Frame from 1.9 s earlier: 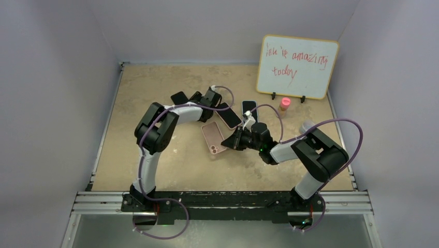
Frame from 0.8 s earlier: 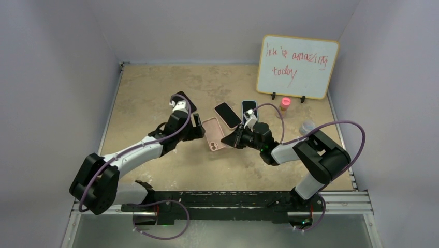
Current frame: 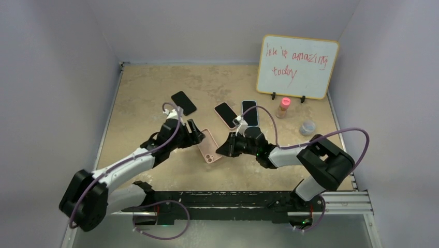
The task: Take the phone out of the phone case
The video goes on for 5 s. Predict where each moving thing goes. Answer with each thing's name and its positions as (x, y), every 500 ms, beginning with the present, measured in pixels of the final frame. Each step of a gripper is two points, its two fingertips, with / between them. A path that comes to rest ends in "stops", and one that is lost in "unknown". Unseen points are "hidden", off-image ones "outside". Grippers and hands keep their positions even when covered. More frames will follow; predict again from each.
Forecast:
pink phone case: (208, 146) (205, 167) stops
pink phone case: (228, 115) (228, 115) (228, 115) (228, 115) (228, 115) (228, 115) (231, 122) (229, 132) (225, 133) (224, 134) (216, 129)
black smartphone: (228, 115) (228, 115) (228, 115) (228, 115) (228, 115) (228, 115) (231, 122) (229, 132) (225, 133) (224, 134) (216, 129)
robot's left gripper: (192, 138)/(203, 135) (171, 121)/(189, 120) (157, 112)/(179, 114) (151, 113)/(173, 114) (152, 113)/(174, 115) (154, 114)/(176, 116) (162, 116)/(183, 118) (190, 132)/(205, 130) (205, 133)/(217, 129) (215, 130)/(220, 128) (214, 125)/(215, 125)
robot's right gripper: (216, 151)/(217, 151) (215, 169)/(216, 169) (212, 155)/(227, 145) (220, 120)/(235, 110) (221, 117)/(234, 108) (224, 121)/(236, 112) (226, 126)/(237, 119) (224, 137)/(235, 132) (219, 137)/(230, 133) stops

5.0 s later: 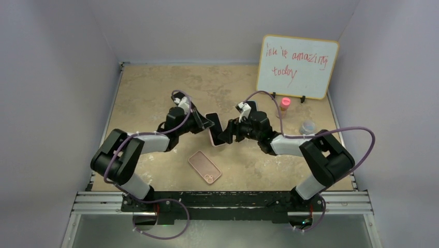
robot's left gripper: (212, 123)/(213, 123) (209, 117)/(210, 117) (213, 121)/(213, 121) (215, 119)/(216, 119) (217, 120)/(217, 121) (218, 126)/(218, 126) (218, 125)/(219, 126) (212, 124)/(217, 126) (215, 133)/(217, 135) (218, 132)/(218, 133) (218, 133)/(219, 133)
robot's right gripper: (219, 136)/(227, 131) (218, 139)/(222, 134) (216, 143)/(218, 137) (216, 145)/(217, 140) (218, 148)/(218, 146) (218, 152)/(218, 147) (218, 150)/(218, 150) (219, 148)/(219, 148) (217, 147)/(217, 147) (218, 145)/(217, 142) (219, 147)/(218, 142)

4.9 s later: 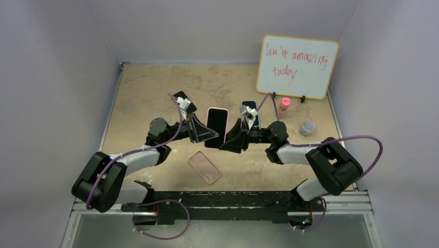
robot's right gripper: (218, 147)/(218, 141) (219, 148)/(219, 144) (220, 150)/(219, 146) (220, 151)/(219, 147) (219, 153)/(219, 149) (216, 159)/(215, 156) (210, 155)/(210, 150) (219, 154)/(220, 144) (218, 150)/(219, 140) (218, 149)/(218, 141) (218, 151)/(217, 144)

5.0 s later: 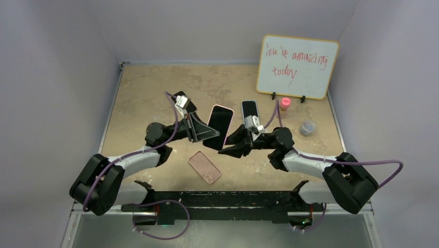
pink phone case: (218, 127) (218, 124) (216, 120) (214, 121) (213, 127) (211, 132) (206, 128) (206, 122) stops
black smartphone: (218, 127) (218, 124) (216, 120) (214, 121) (213, 127) (211, 132) (206, 128) (206, 122) stops
robot's left gripper: (220, 132)/(220, 132) (220, 129)/(219, 129) (218, 122)/(218, 123) (216, 125)/(216, 125) (215, 124)/(216, 126) (215, 124)/(215, 125) (208, 120)/(208, 121) (203, 112)/(203, 112) (204, 111)/(204, 111) (204, 111)/(204, 111) (207, 114)/(207, 114)
robot's right gripper: (218, 151)/(217, 144) (216, 148)/(215, 142) (216, 141)/(216, 137) (214, 138)/(216, 130) (215, 135)/(215, 135) (216, 142)/(216, 141) (219, 139)/(222, 129) (212, 144)/(216, 135) (211, 140)/(214, 134) (209, 140)/(210, 138) (212, 139)/(212, 138)

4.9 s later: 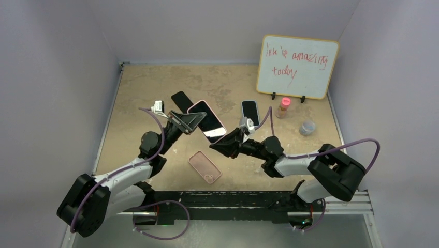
pink phone case: (207, 122) (208, 127) (209, 126) (209, 129) (208, 131) (206, 131) (207, 129) (213, 128) (212, 130) (218, 131) (222, 134)
black smartphone: (207, 122) (208, 127) (209, 126) (209, 129) (208, 131) (206, 131) (207, 129) (213, 128) (212, 130) (218, 131) (222, 134)
robot's left gripper: (206, 113)/(206, 113) (209, 118)/(209, 118) (212, 117)/(213, 117) (213, 120)/(213, 121) (214, 123)/(214, 124) (213, 123)/(212, 124) (213, 120)/(213, 121) (221, 120)/(221, 120) (218, 121)/(218, 122) (223, 123)/(224, 123) (223, 131)/(229, 131)
robot's right gripper: (210, 143)/(211, 140) (219, 141)/(221, 134) (219, 151)/(219, 139) (217, 148)/(217, 143) (217, 148)/(217, 148) (213, 146)/(213, 145) (213, 145)/(213, 144) (213, 144)/(214, 142) (215, 141)/(216, 138) (220, 139)/(220, 139) (228, 141)/(228, 141)

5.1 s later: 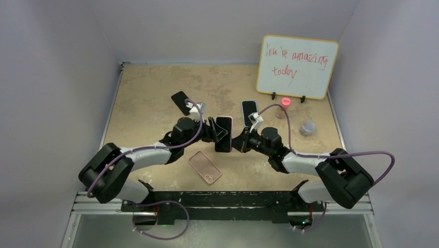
pink phone case: (224, 134) (224, 135) (224, 136) (224, 137) (224, 136) (228, 136) (223, 141) (217, 150) (216, 155) stops
black smartphone: (223, 134) (223, 135) (222, 136) (222, 137) (221, 136) (214, 139) hidden hidden hidden hidden hidden
robot's left gripper: (218, 130)/(227, 131) (214, 136)/(226, 143) (223, 141)/(231, 148) (218, 141)/(226, 147) (217, 140)/(221, 142) (214, 140)/(215, 141) (200, 135)/(202, 136) (176, 124)/(177, 124) (162, 119)/(163, 119) (166, 119)/(169, 121) (172, 121)/(181, 127)
robot's right gripper: (228, 141)/(228, 141) (228, 142)/(228, 142) (228, 143)/(228, 143) (227, 144)/(227, 144) (225, 141)/(226, 141) (232, 142)/(232, 142) (231, 143)/(231, 143) (222, 156)/(222, 155) (224, 159)/(232, 152) (232, 140)/(248, 133) (237, 123)/(255, 120)

